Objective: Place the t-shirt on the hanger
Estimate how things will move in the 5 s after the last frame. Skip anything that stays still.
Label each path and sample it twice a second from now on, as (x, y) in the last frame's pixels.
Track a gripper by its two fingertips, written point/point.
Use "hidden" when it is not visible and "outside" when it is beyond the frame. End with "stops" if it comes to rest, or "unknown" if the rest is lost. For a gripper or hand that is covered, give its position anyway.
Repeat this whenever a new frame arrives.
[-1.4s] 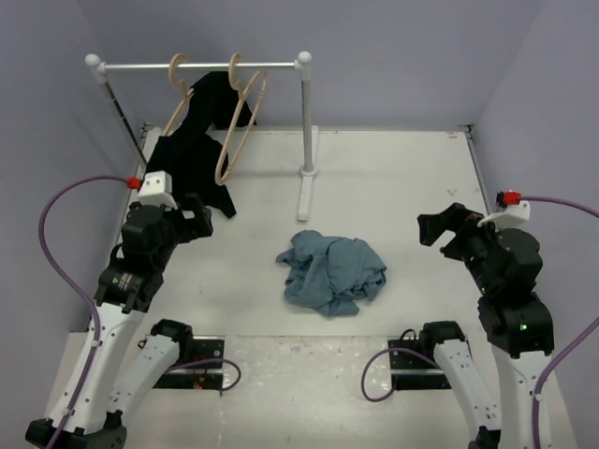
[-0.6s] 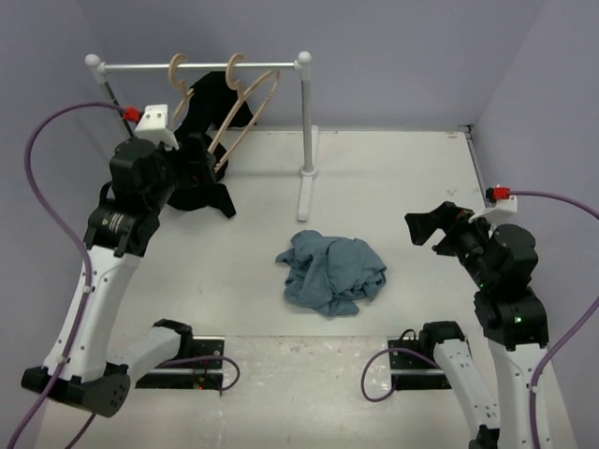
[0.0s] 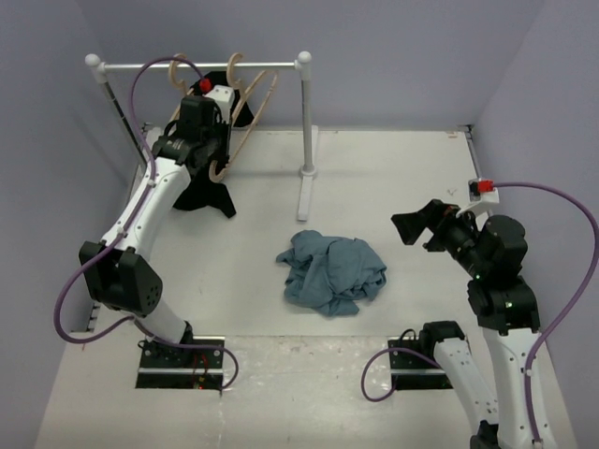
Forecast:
beige hanger: (241, 118) (244, 143) (246, 169) (247, 185) (249, 186) (251, 187) (253, 189) (256, 190) (257, 191) (257, 192) (253, 188)
blue t-shirt: (332, 272) (332, 272) (332, 272) (332, 272) (332, 273) (332, 274) (333, 274) (334, 274) (335, 274) (336, 273) (332, 251)
robot's left gripper: (219, 147)/(227, 149) (225, 145)/(226, 145) (224, 185)/(225, 186) (225, 226)/(225, 226) (225, 228)/(225, 228) (227, 229)/(228, 229) (230, 230)/(230, 230) (232, 230)/(232, 230) (233, 230)/(234, 231) (234, 231)/(234, 231) (229, 228)/(229, 228)
robot's right gripper: (394, 215)/(423, 218) (390, 214)/(418, 216) (341, 244)/(367, 241) (341, 265)/(341, 265) (346, 305)/(347, 304) (350, 301)/(374, 299) (364, 250)/(386, 256) (363, 248)/(367, 249) (365, 257)/(370, 258) (364, 234)/(365, 234) (349, 148)/(350, 148)

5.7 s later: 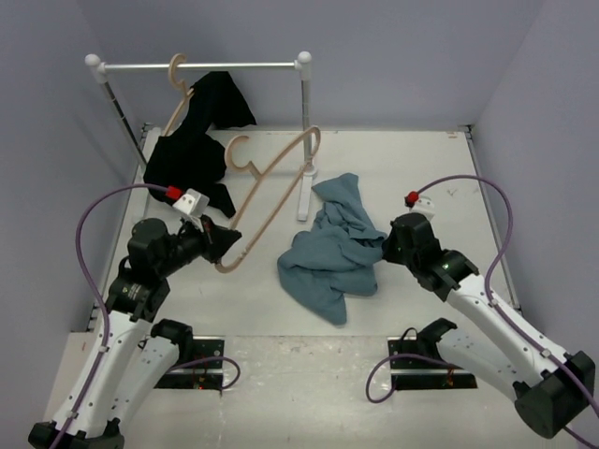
beige hanger: (265, 192) (303, 229) (305, 237) (308, 231) (311, 224) (315, 231) (314, 239) (317, 240) (316, 247) (318, 241) (317, 228)
robot's left gripper: (240, 233)/(240, 233) (261, 261)/(262, 261) (267, 264)/(267, 264) (269, 258)/(270, 258) (283, 257)/(284, 258) (282, 261)/(282, 261) (284, 273)/(284, 273) (284, 275)/(284, 275) (285, 283)/(285, 283) (287, 275)/(287, 275) (285, 258)/(285, 258)
robot's right gripper: (385, 244)/(385, 244) (388, 196)/(389, 197) (380, 193)/(381, 193) (378, 196)/(379, 196) (372, 195)/(373, 195) (384, 202)/(385, 202) (389, 196)/(390, 196) (393, 194)/(393, 194) (386, 191)/(386, 192) (377, 194)/(377, 194) (347, 212)/(347, 212)

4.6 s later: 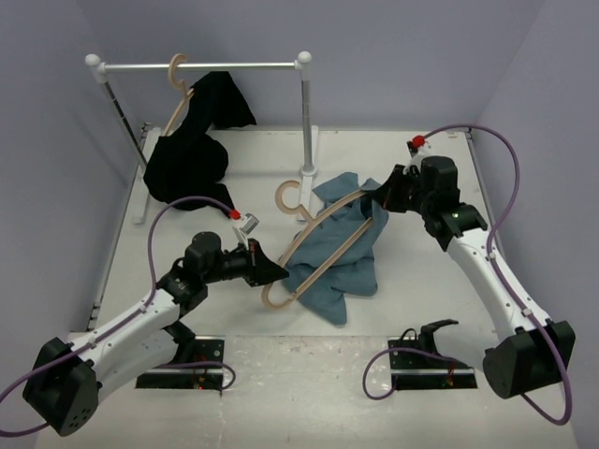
beige hanger: (318, 239) (316, 224) (319, 215) (321, 205) (324, 200) (332, 219) (341, 233) (344, 231) stops
blue t-shirt: (337, 247) (335, 253) (336, 244) (336, 235) (337, 229) (341, 243) (345, 254) (351, 253) (354, 254) stops
robot's left gripper: (287, 272)/(288, 272) (283, 252)/(284, 252) (289, 237)/(289, 237) (291, 217)/(291, 217) (285, 228)/(285, 229) (284, 251)/(284, 251) (294, 254)/(294, 255) (284, 217)/(297, 243) (248, 203)/(272, 212) (297, 230)/(312, 243) (305, 241)/(316, 256)
robot's right gripper: (372, 194)/(373, 194) (337, 221)/(337, 221) (324, 224)/(324, 224) (301, 216)/(301, 216) (331, 210)/(345, 205) (343, 202)/(359, 171) (337, 236)/(336, 215) (331, 223)/(331, 221) (335, 222)/(335, 219) (340, 230)/(340, 226) (338, 225)/(338, 222)

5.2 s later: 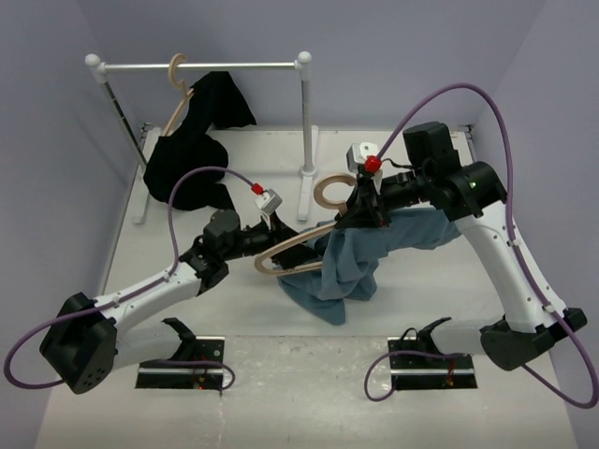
beige hanger: (346, 231) (347, 222) (353, 215) (363, 202) (374, 192) (371, 217) (368, 237) (369, 235) (371, 232) (366, 235) (361, 237)
blue t-shirt: (356, 254) (351, 252) (347, 247) (353, 242) (361, 240) (360, 249) (360, 257) (362, 263) stops
robot's left gripper: (307, 239)/(317, 253) (299, 228)/(299, 228) (274, 211)/(274, 211) (259, 211)/(259, 211) (249, 218)/(267, 219) (286, 220)/(297, 227) (317, 232)/(323, 239) (331, 239)/(331, 239) (310, 236)/(322, 239) (335, 243)/(342, 246) (345, 246)/(345, 247)
robot's right gripper: (336, 222)/(335, 219) (337, 218)/(337, 215) (348, 196)/(350, 193) (349, 184)/(350, 182) (365, 176)/(367, 174) (357, 201)/(359, 197) (358, 229)/(359, 225) (360, 229)/(360, 226) (365, 219)/(367, 215) (360, 225)/(361, 221) (356, 229)/(357, 225)

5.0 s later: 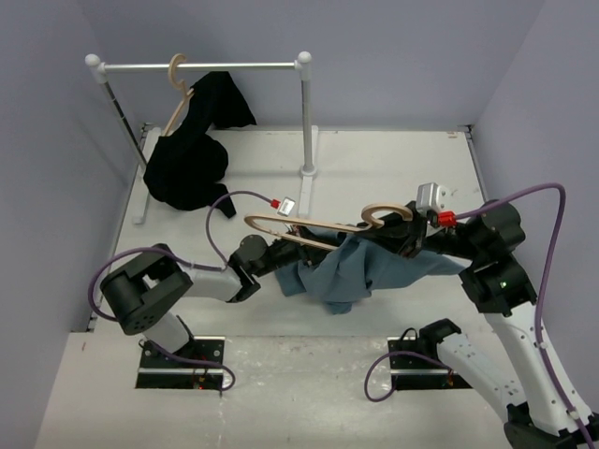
beige hanger: (361, 237) (367, 234) (373, 231) (375, 234) (378, 242) (373, 237) (365, 256) (358, 278) (358, 275) (356, 267) (354, 252)
blue t-shirt: (362, 266) (363, 264) (364, 262) (366, 262) (368, 263) (368, 262) (356, 268) (345, 272) (350, 272) (351, 269) (352, 262)
robot's left gripper: (345, 246)/(345, 246) (290, 212)/(290, 212) (329, 252)/(335, 255) (347, 257)/(347, 257) (303, 225)/(303, 225) (251, 194)/(251, 194) (275, 233)/(293, 230) (306, 253)/(310, 262) (327, 272)/(338, 288) (337, 273)/(342, 277) (294, 230)/(294, 230)
robot's right gripper: (356, 229)/(357, 225) (371, 220)/(372, 216) (366, 221)/(367, 217) (365, 218)/(366, 215) (371, 229)/(372, 227) (371, 226)/(373, 224) (366, 265)/(366, 262) (362, 268)/(361, 264) (361, 268)/(361, 264) (359, 265)/(358, 261) (353, 243)/(353, 240)

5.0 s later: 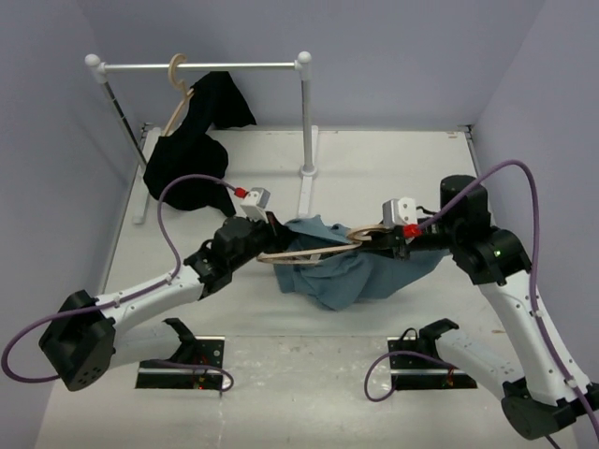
beige hanger: (354, 252) (357, 228) (358, 208) (361, 201) (357, 208) (344, 198) (343, 198) (340, 216) (338, 217) (341, 208) (338, 203)
blue t-shirt: (352, 262) (349, 249) (347, 237) (345, 238) (344, 238) (343, 232) (333, 231) (328, 246) (328, 246) (330, 241) (328, 240)
robot's left gripper: (297, 232)/(297, 232) (276, 211)/(276, 211) (275, 196)/(275, 196) (280, 195)/(280, 195) (273, 180)/(273, 180) (302, 174)/(302, 174) (298, 157)/(326, 171) (325, 146)/(336, 168) (335, 154)/(337, 180) (327, 151)/(330, 175) (352, 166)/(352, 166)
robot's right gripper: (354, 246)/(353, 242) (356, 216)/(357, 213) (358, 193)/(360, 190) (354, 186)/(356, 183) (359, 199)/(361, 197) (331, 175)/(333, 173) (333, 184)/(334, 182) (338, 210)/(338, 207) (338, 210)/(338, 207) (340, 201)/(340, 199) (334, 198)/(334, 195)

